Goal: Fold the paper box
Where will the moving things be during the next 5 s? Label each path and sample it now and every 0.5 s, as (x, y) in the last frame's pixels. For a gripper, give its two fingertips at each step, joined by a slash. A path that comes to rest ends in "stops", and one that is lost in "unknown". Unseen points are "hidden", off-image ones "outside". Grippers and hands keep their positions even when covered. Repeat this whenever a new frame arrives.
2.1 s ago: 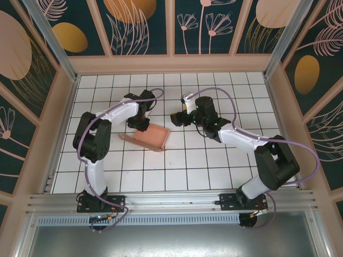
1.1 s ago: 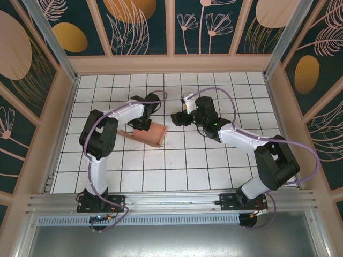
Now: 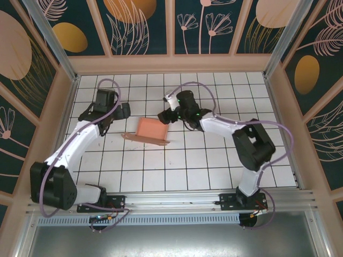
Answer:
pink paper box: (150, 132) (150, 132) (150, 132) (155, 125) (160, 117) (166, 107) (165, 106) (162, 103) stops
robot's left gripper: (107, 111)/(125, 109) (104, 114)/(124, 111) (108, 113)/(127, 110) (110, 113)/(128, 110) (111, 113)/(130, 110) (113, 113)/(131, 111) (112, 113)/(130, 108) (113, 115)/(130, 109) (116, 117)/(133, 111) stops
robot's right gripper: (160, 114)/(171, 106) (155, 115)/(166, 108) (180, 114)/(193, 111) (152, 120)/(162, 112) (182, 113)/(194, 111) (200, 112)/(210, 113) (172, 126)/(179, 124) (171, 115)/(180, 112) (178, 109)/(185, 109) (179, 112)/(181, 112) (178, 116)/(182, 116)

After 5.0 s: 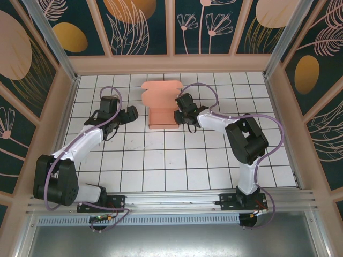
pink paper box: (163, 103) (167, 104) (182, 110) (182, 110) (182, 109) (180, 107) (178, 107) (178, 107) (176, 107) (173, 107) (173, 107)
robot's right gripper: (178, 116)/(182, 116) (179, 120)/(183, 119) (185, 128)/(189, 127) (188, 123)/(199, 123) (184, 127)/(192, 128) (188, 120)/(191, 120) (185, 117)/(187, 116) (183, 112)/(192, 111) (181, 120)/(191, 123) (184, 121)/(186, 121) (182, 118)/(190, 117)

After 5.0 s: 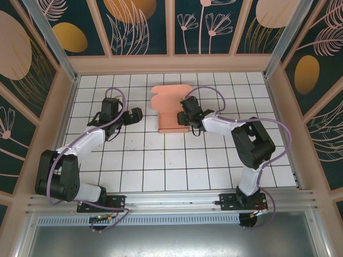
pink paper box: (173, 107) (173, 107) (173, 107) (173, 108) (172, 116) (172, 118) (171, 117) (170, 109) (169, 111) (169, 114) (169, 118)
robot's left gripper: (123, 117)/(139, 113) (140, 90)/(153, 93) (152, 94)/(158, 98) (155, 101)/(155, 101) (154, 108)/(154, 108) (154, 111)/(154, 111) (154, 110)/(154, 110) (152, 101)/(152, 101) (151, 104)/(151, 104) (151, 108)/(151, 108) (154, 110)/(154, 110)
robot's right gripper: (182, 118)/(190, 117) (187, 104)/(198, 103) (188, 105)/(198, 102) (188, 105)/(198, 103) (191, 102)/(199, 99) (187, 107)/(192, 103) (189, 111)/(189, 111) (186, 100)/(186, 100) (183, 100)/(183, 100) (184, 108)/(184, 108) (186, 111)/(186, 111)

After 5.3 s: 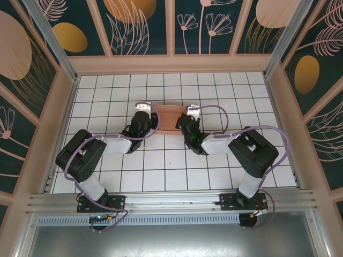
robot's right gripper: (186, 113)/(187, 113) (187, 114)/(187, 114) (185, 117)/(185, 117) (180, 120)/(190, 120) (191, 102)/(203, 104) (182, 98)/(193, 101) (200, 114)/(202, 116) (188, 120)/(188, 120) (194, 120)/(194, 120) (185, 118)/(185, 118) (188, 120)/(188, 120)

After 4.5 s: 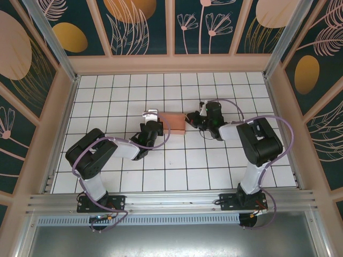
pink paper box: (171, 123) (171, 122) (171, 122) (170, 123) (170, 123) (171, 124) (171, 124) (170, 124) (168, 124) (164, 123) (162, 122)
robot's left gripper: (156, 118)/(156, 118) (155, 119)/(155, 119) (155, 120)/(155, 120) (152, 123)/(157, 123) (139, 128)/(154, 130) (137, 113)/(154, 113) (148, 121)/(160, 122) (149, 115)/(159, 115) (152, 119)/(157, 119) (150, 119)/(153, 118) (148, 119)/(150, 118)
robot's right gripper: (185, 118)/(185, 118) (189, 120)/(189, 120) (184, 103)/(190, 104) (175, 110)/(181, 110) (174, 112)/(181, 112) (177, 121)/(184, 121) (182, 118)/(191, 119) (184, 118)/(192, 121) (183, 118)/(191, 122) (178, 123)/(185, 127) (174, 121)/(180, 125)

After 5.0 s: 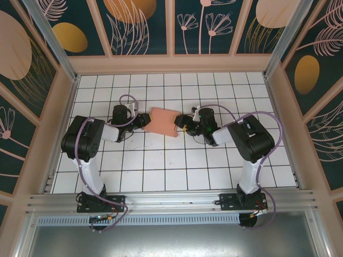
pink paper box: (162, 122) (161, 120) (159, 118) (159, 118) (162, 115) (165, 111) (168, 109) (169, 111) (170, 112) (172, 115) (176, 120)
robot's left gripper: (148, 119)/(151, 118) (146, 117)/(149, 116) (145, 116)/(148, 115) (145, 116)/(147, 115) (140, 119)/(145, 117) (133, 112)/(147, 116) (147, 110)/(163, 122) (149, 112)/(160, 122) (153, 114)/(159, 121) (154, 116)/(157, 119) (154, 116)/(157, 119)
robot's right gripper: (174, 121)/(180, 125) (171, 118)/(177, 123) (171, 115)/(178, 121) (167, 116)/(172, 121) (167, 116)/(171, 119) (174, 113)/(177, 116) (179, 108)/(182, 111) (180, 113)/(183, 116) (181, 114)/(183, 117) (181, 114)/(183, 118) (189, 111)/(196, 113)

